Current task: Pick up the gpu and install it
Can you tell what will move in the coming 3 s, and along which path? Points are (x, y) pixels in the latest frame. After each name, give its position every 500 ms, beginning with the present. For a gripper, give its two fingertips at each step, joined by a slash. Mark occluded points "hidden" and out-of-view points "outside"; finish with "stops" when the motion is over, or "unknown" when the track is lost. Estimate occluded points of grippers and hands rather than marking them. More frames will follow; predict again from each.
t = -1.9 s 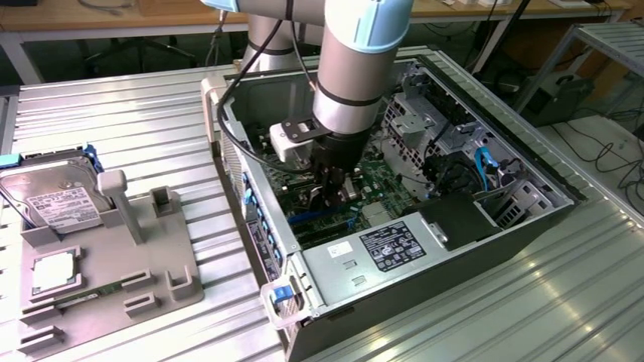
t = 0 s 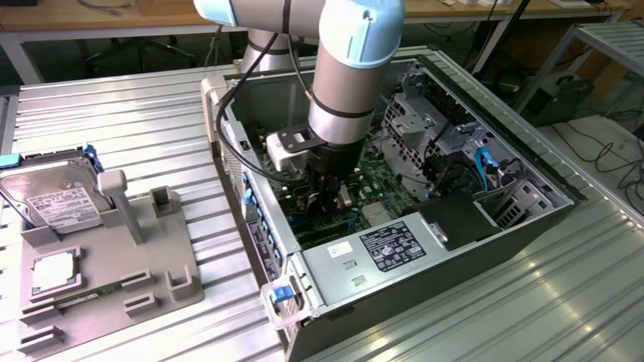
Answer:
gripper: (317, 206)/(322, 214) (316, 207)/(321, 215) (315, 205)/(322, 217) (317, 198)/(324, 210) (320, 187)/(327, 199) (323, 177)/(330, 190) (324, 177)/(329, 186)

